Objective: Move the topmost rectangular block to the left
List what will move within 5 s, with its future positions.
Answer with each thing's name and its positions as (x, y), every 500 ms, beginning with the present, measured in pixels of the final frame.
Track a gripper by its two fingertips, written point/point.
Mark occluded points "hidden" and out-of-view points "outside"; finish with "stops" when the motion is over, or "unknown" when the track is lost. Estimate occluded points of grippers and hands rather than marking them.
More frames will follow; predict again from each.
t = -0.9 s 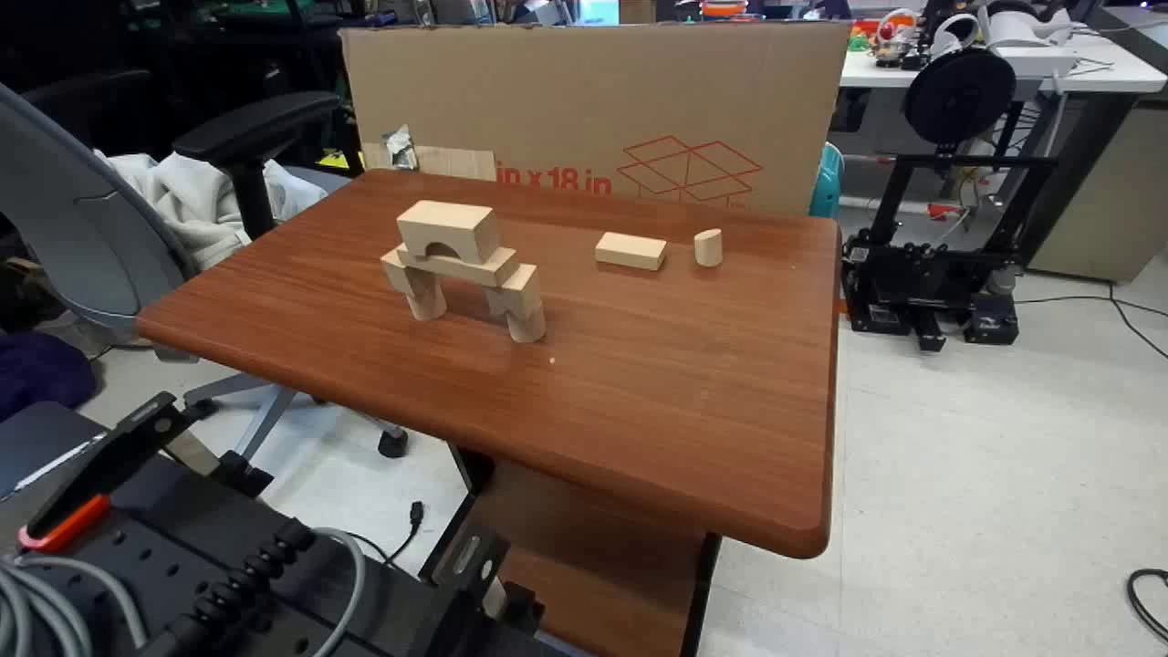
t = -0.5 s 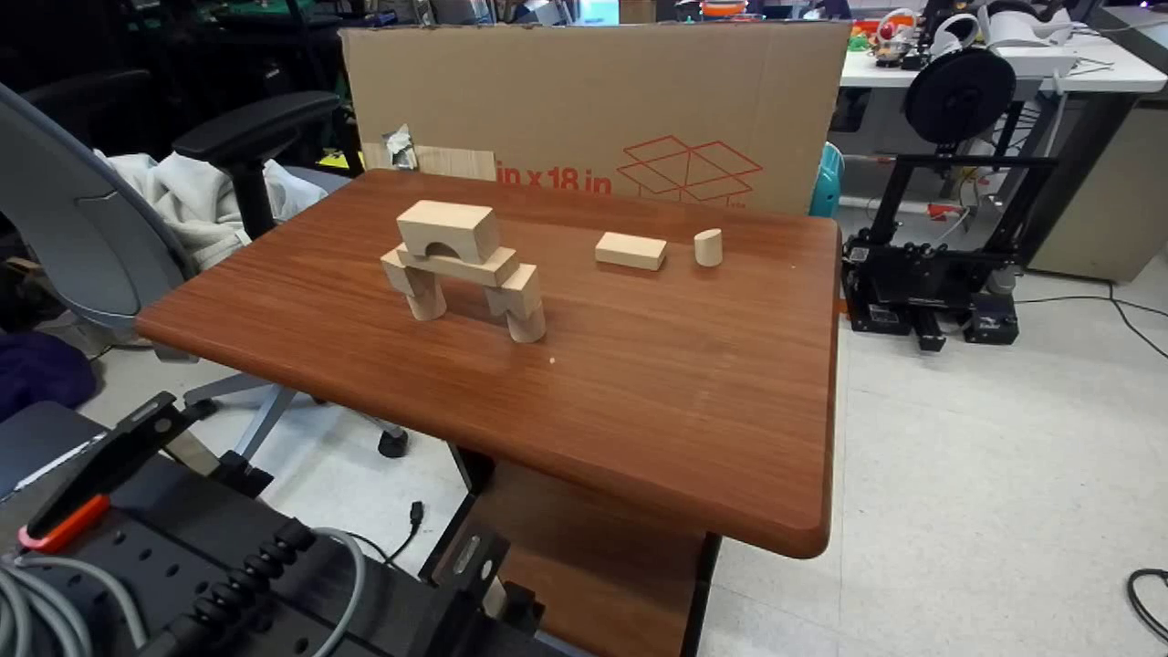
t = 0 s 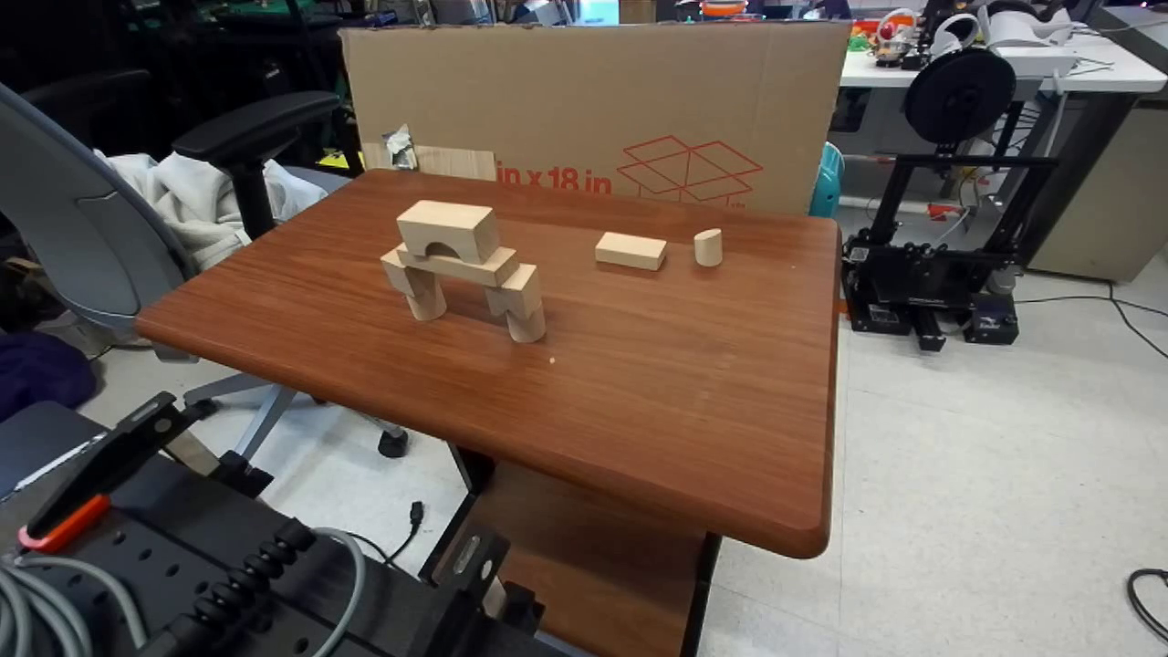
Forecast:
black robot gripper: outside outside outside outside outside (368, 91)/(522, 106) (378, 139)/(512, 154) (378, 175)/(499, 188) (387, 199)/(503, 207) (404, 230)/(488, 237) (394, 214)/(476, 219)

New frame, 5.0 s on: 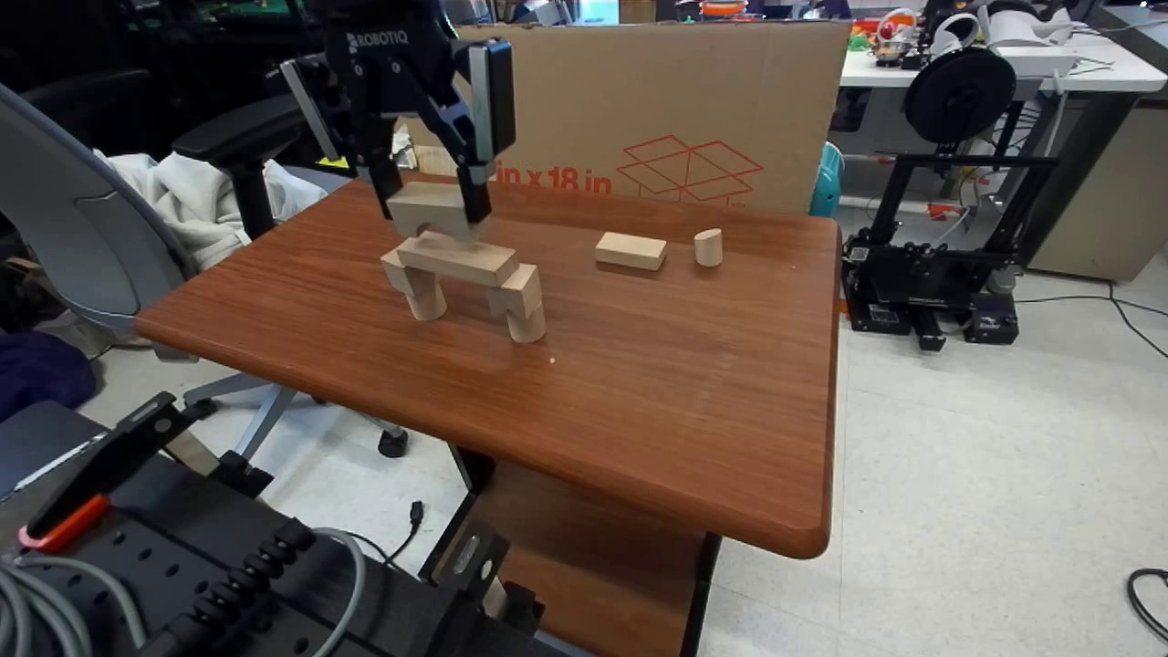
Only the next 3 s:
wooden arch block: (436, 214) (368, 172) (328, 227) (320, 277) (321, 308) (321, 319) (321, 319)
black robot gripper: (394, 214)/(476, 219) (322, 176)/(405, 178) (282, 229)/(365, 233) (282, 280)/(360, 285) (279, 313)/(357, 316) (251, 270)/(339, 270) (207, 179)/(311, 175)

